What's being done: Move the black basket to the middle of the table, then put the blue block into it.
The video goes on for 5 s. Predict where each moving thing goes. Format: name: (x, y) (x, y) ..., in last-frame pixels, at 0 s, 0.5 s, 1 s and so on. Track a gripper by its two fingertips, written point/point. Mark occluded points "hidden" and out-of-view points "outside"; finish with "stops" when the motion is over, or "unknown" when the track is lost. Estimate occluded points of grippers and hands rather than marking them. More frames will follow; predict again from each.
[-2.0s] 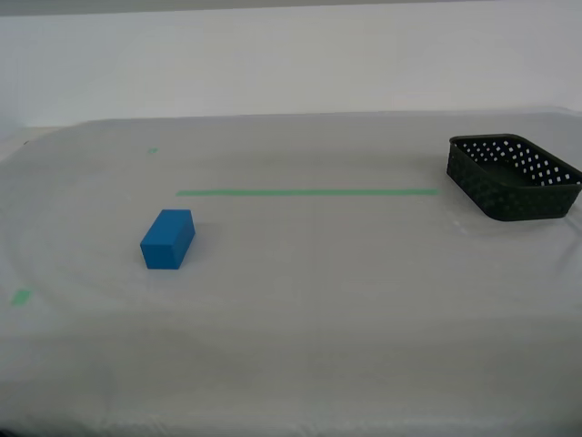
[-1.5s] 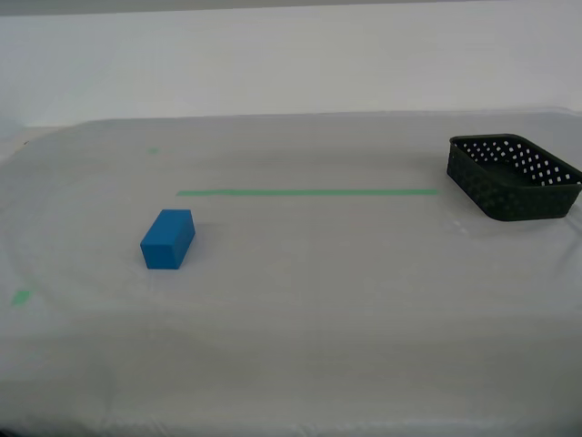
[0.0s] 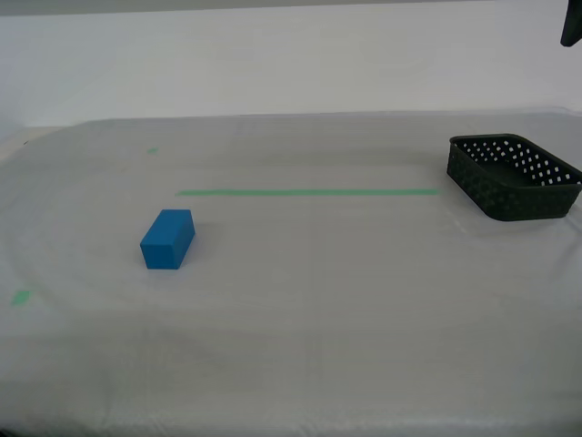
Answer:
right gripper: (565, 45)/(580, 44) (571, 40)/(580, 39) (578, 35)/(580, 34) (580, 34)/(580, 32) (580, 34)/(580, 32) (580, 33)/(580, 31) (574, 34)/(580, 32) (562, 38)/(580, 35) (568, 44)/(580, 41) (564, 44)/(580, 42) (546, 82)/(580, 79)

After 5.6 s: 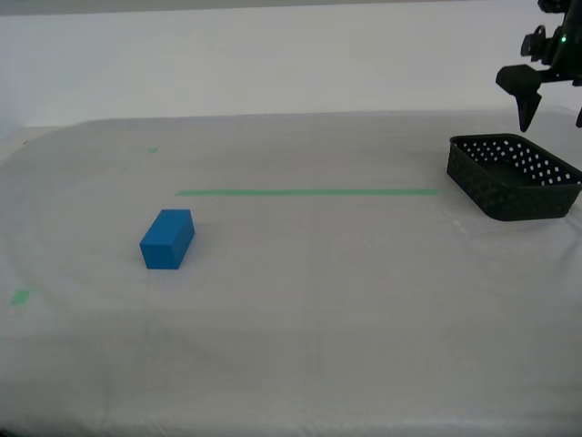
black perforated basket: (514, 177) (514, 177) (514, 177) (513, 177) (509, 174) (510, 157) (517, 128) (484, 110) (424, 87) (374, 88) (345, 113)
right gripper: (524, 131)/(578, 127) (516, 166)/(567, 162) (519, 176)/(567, 172) (526, 180)/(560, 178) (531, 177)/(547, 177) (537, 159)/(543, 159) (548, 130)/(553, 130) (519, 109)/(524, 109) (464, 86)/(470, 86) (420, 83)/(425, 84) (389, 105)/(395, 106)

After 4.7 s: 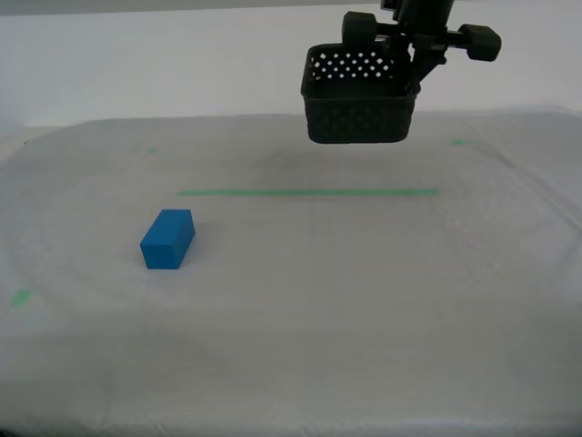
black perforated basket: (359, 94) (337, 123) (315, 152) (311, 173) (312, 180) stops
right gripper: (406, 86)/(411, 86) (380, 116)/(386, 116) (355, 146)/(360, 146) (351, 167)/(356, 167) (344, 173)/(357, 175) (333, 174)/(362, 178) (322, 172)/(369, 176) (335, 154)/(383, 157) (374, 109)/(426, 109) (413, 65)/(469, 61) (479, 78)/(539, 78)

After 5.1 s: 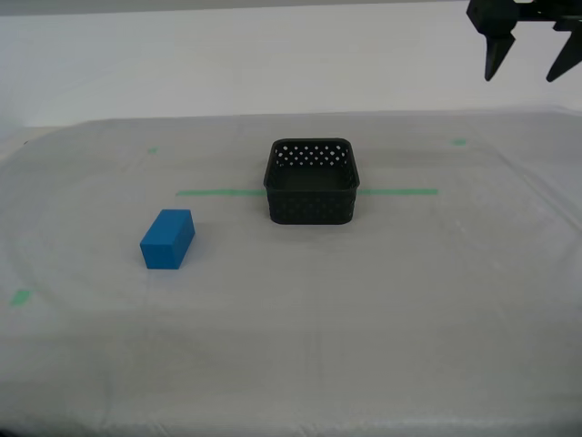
right gripper: (487, 80)/(548, 81) (506, 86)/(568, 86) stops

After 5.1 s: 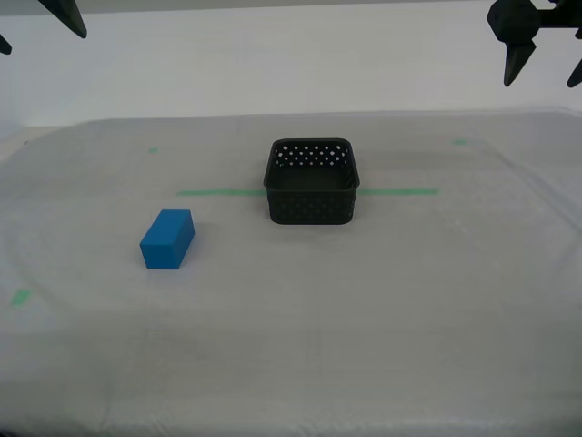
left gripper: (10, 53)/(85, 36) (31, 67)/(104, 56) (68, 84)/(139, 74) (104, 123)/(169, 117) (119, 155)/(182, 150) (130, 184)/(191, 178) (140, 213)/(201, 207) (147, 223)/(207, 218) (152, 228)/(211, 224) (150, 234)/(209, 233) (149, 239)/(204, 240)

